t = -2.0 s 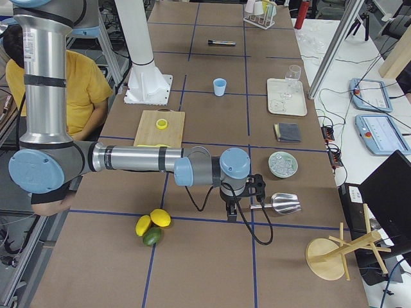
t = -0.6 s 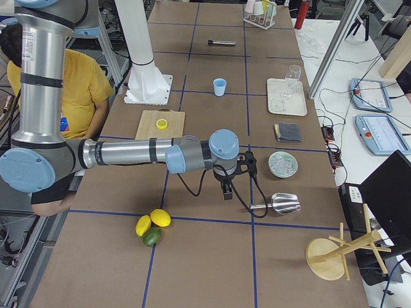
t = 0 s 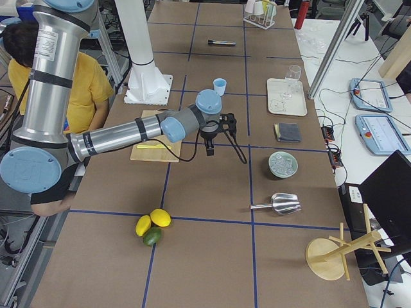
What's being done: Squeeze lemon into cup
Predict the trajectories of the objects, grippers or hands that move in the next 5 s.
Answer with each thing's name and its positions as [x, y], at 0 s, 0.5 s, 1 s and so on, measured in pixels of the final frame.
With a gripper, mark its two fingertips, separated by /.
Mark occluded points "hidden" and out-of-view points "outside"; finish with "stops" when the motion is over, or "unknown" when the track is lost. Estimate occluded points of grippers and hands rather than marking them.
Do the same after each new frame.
robot's right gripper: [207, 134]/[209, 153] [189, 116]/[190, 131] [173, 112]/[173, 125] [166, 115]/[166, 127] [163, 117]/[163, 129] [163, 119]/[163, 131] [164, 120]/[163, 130] [164, 120]/[164, 129] [164, 118]/[164, 125] [165, 117]/[165, 124] [166, 114]/[166, 121]

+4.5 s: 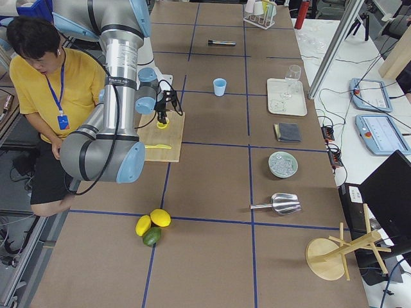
yellow lemon slice: [164, 121] [167, 118] [171, 114] [175, 109] [179, 103] [196, 90] [211, 82] [221, 78] hidden hidden hidden
yellow lemon slice: [163, 123] [168, 125] [172, 127] [175, 128] [177, 129] [178, 129] hidden hidden hidden hidden hidden
robot's right gripper: [165, 117]/[165, 124] [166, 114]/[166, 121] [171, 110]/[171, 117] [174, 109]/[173, 116] [178, 101]/[177, 108] [196, 86]/[195, 93] [217, 74]/[216, 81] [222, 74]/[221, 81] [220, 75]/[219, 82] [221, 73]/[219, 83] [222, 79]/[221, 90]

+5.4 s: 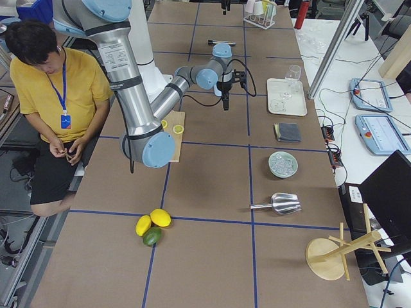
steel muddler with black tip: [222, 43] [222, 43] [222, 43] [222, 43] [224, 41] [225, 44] [227, 48] [229, 52] [231, 56] [229, 64] [228, 69]
robot's left gripper: [228, 11]/[225, 15] [229, 28]/[226, 33] [227, 38]/[225, 44] [226, 42]/[225, 46] [227, 42]/[227, 44] [232, 35]/[231, 37] [234, 41]/[233, 43] [234, 53]/[233, 54] [237, 53]/[235, 54] [234, 60]/[233, 62] [234, 68]/[233, 70]
robot's right gripper: [225, 97]/[226, 110] [227, 125]/[231, 139] [224, 135]/[228, 149] [223, 135]/[227, 149] [223, 134]/[227, 149] [223, 134]/[227, 149] [221, 138]/[225, 154] [222, 146]/[226, 162] [221, 150]/[225, 166] stops

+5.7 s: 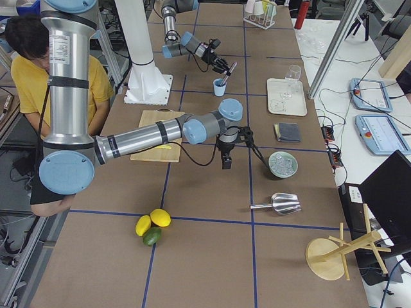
steel muddler with black tip: [227, 76] [230, 66] [232, 56] [230, 55] [228, 50] [226, 43] [224, 39] stops
robot's left gripper: [232, 73]/[230, 75] [232, 61]/[230, 63] [237, 53]/[235, 55] [236, 58]/[234, 60] [232, 49]/[231, 51] [231, 41]/[230, 43] [227, 40]/[227, 43] stops

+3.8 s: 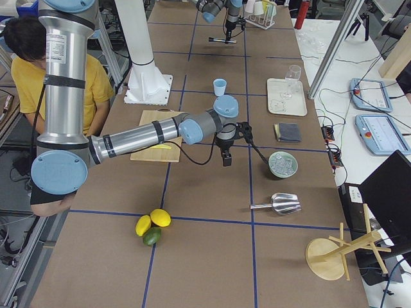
robot's left gripper: [226, 41]/[226, 44] [226, 41]/[226, 44] [226, 42]/[226, 44] [226, 43]/[226, 45] [226, 43]/[226, 46] [226, 42]/[226, 46] [228, 39]/[227, 43] [237, 14]/[235, 19] outside outside outside
robot's right gripper: [221, 148]/[226, 165] [221, 148]/[225, 165] [221, 148]/[225, 165] [221, 147]/[226, 164] [221, 145]/[225, 162] [220, 144]/[225, 161] [221, 145]/[225, 162] [225, 158]/[229, 177] [221, 178]/[225, 199] [217, 183]/[220, 205] [216, 187]/[218, 209]

